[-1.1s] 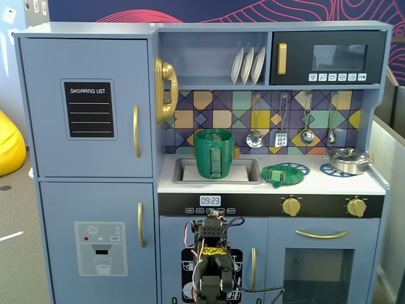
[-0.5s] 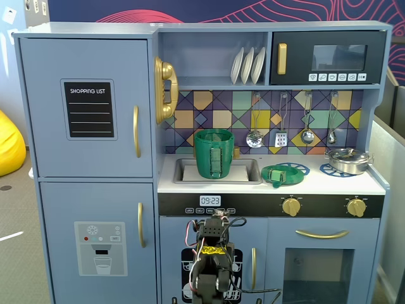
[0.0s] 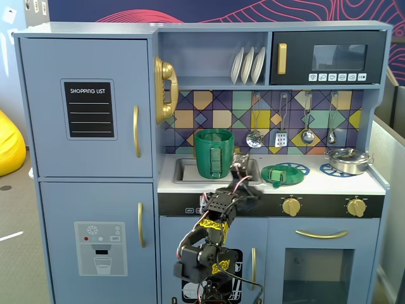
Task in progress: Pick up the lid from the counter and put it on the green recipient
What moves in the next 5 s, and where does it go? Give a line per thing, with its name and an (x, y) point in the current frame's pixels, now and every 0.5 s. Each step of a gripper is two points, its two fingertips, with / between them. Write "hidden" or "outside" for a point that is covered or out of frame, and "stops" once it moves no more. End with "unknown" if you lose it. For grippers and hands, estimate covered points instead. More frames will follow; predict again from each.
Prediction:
green plastic lid: (282, 175) (282, 175) (281, 173) (280, 170) (274, 166) (250, 152) (226, 138) (212, 131) (211, 135) stops
black robot gripper: (261, 192)/(247, 189) (283, 179)/(267, 177) (281, 176)/(268, 174) (280, 172)/(269, 171) (274, 166)/(265, 166) (253, 152)/(245, 152) (233, 138)/(224, 138) (221, 131)/(211, 131) (224, 142)/(211, 142) (224, 176)/(212, 175) (225, 210)/(213, 209)

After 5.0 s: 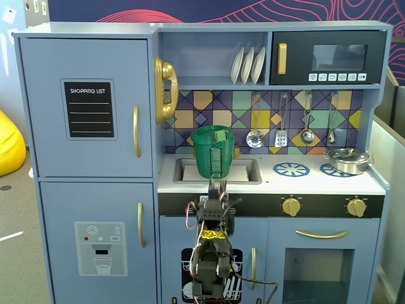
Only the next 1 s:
black robot gripper: (225, 210)/(213, 209) (217, 231)/(212, 231) (218, 233)/(213, 233)

